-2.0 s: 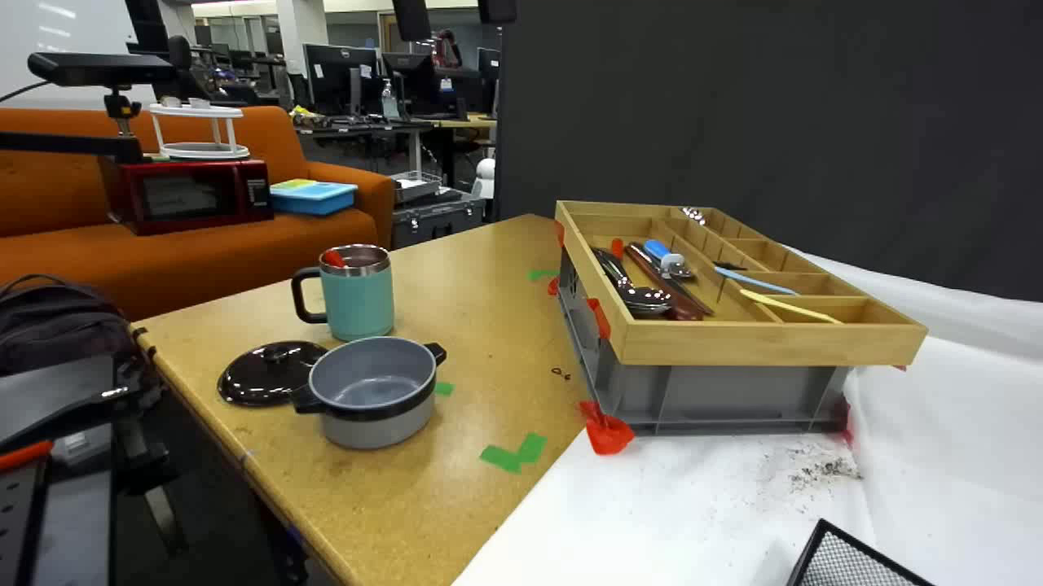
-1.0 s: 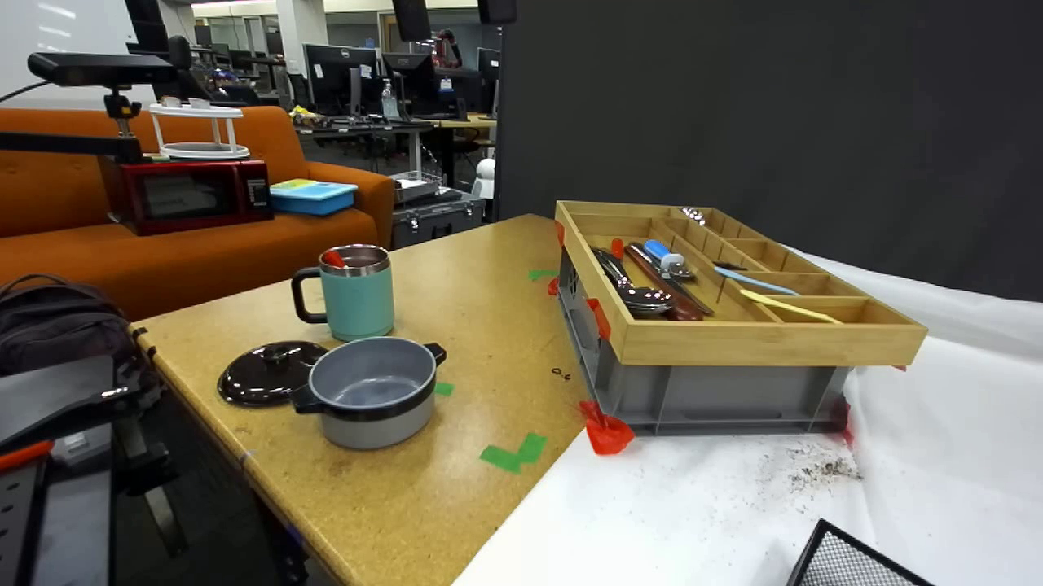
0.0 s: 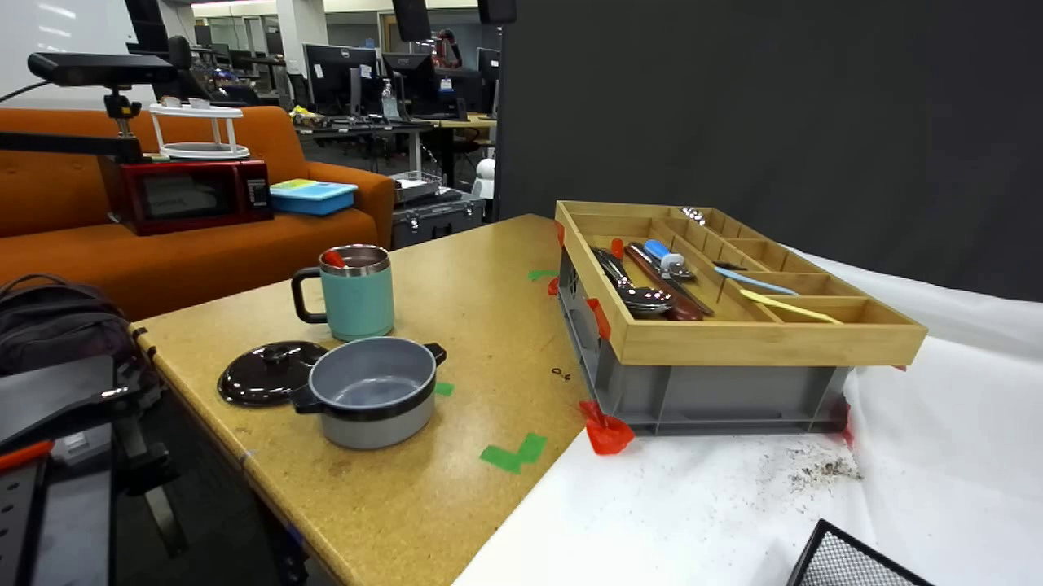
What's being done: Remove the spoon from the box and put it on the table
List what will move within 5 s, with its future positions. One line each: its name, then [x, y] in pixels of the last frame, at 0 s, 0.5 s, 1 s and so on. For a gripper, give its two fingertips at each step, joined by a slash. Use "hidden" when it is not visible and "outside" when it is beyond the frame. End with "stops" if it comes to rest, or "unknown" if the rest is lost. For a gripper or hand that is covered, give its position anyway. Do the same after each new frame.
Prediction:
gripper: [503, 20]/[422, 38] [489, 58]/[434, 65] [518, 70]/[499, 66] [555, 72]/[548, 70] [546, 92]/[550, 85] [597, 174]/[623, 158] [613, 203]/[660, 189] [610, 239]/[672, 235] [628, 255]/[694, 252] [649, 264]/[702, 261] [646, 273]/[695, 269]

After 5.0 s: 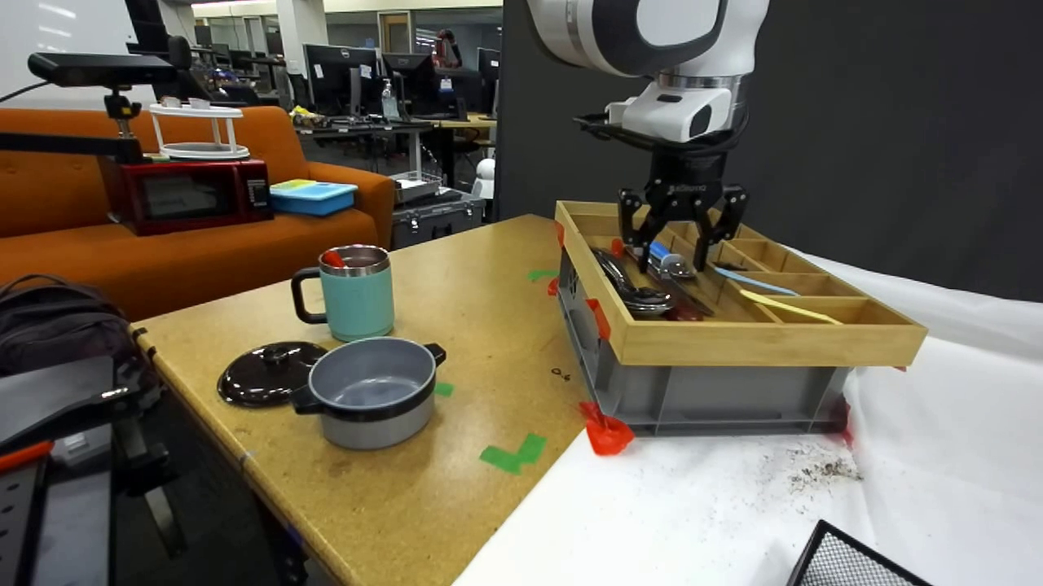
gripper: [646, 273]/[695, 269] [630, 266]/[687, 263] [629, 278]/[677, 276] [633, 277]/[671, 275] [645, 273]/[677, 271] [653, 282]/[670, 281] [663, 280]/[664, 280] [645, 280]/[672, 278] [648, 282]/[674, 280] [668, 280]/[668, 280] [648, 278]/[648, 278]

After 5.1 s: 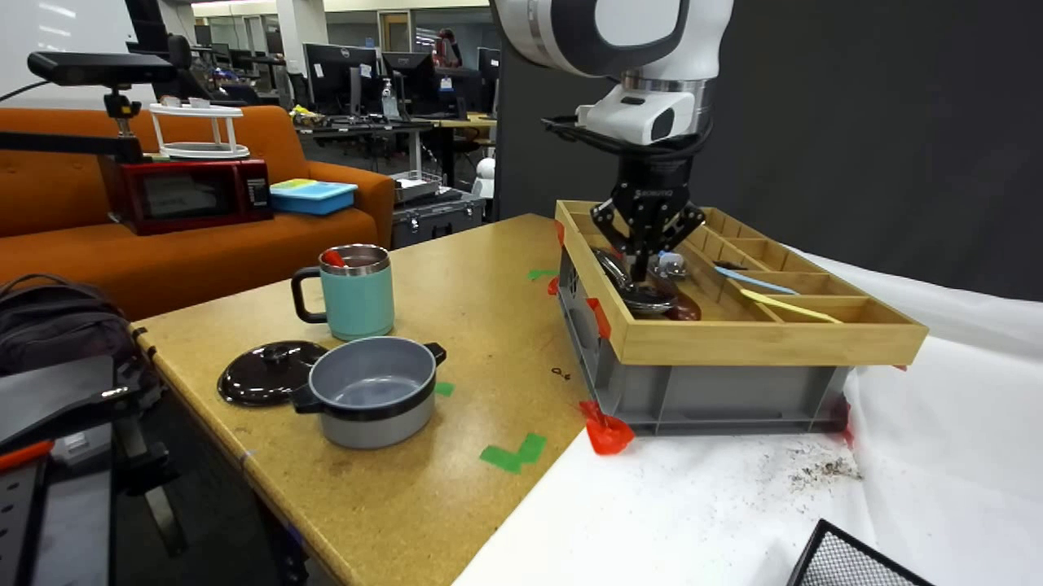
metal spoon: [632, 283] [629, 282] [629, 282] [629, 282] [629, 283] [635, 261] [612, 223] [537, 201] [497, 237] [469, 286] [471, 326]
gripper: [638, 280]/[639, 280] [629, 272]/[630, 272] [641, 235]/[645, 234] [609, 263]/[654, 258] [603, 280]/[627, 279] [614, 276]/[621, 276] [627, 197]/[634, 196] [529, 189]/[535, 189] [477, 229]/[483, 228] [460, 282]/[465, 281] [471, 313]/[487, 310]

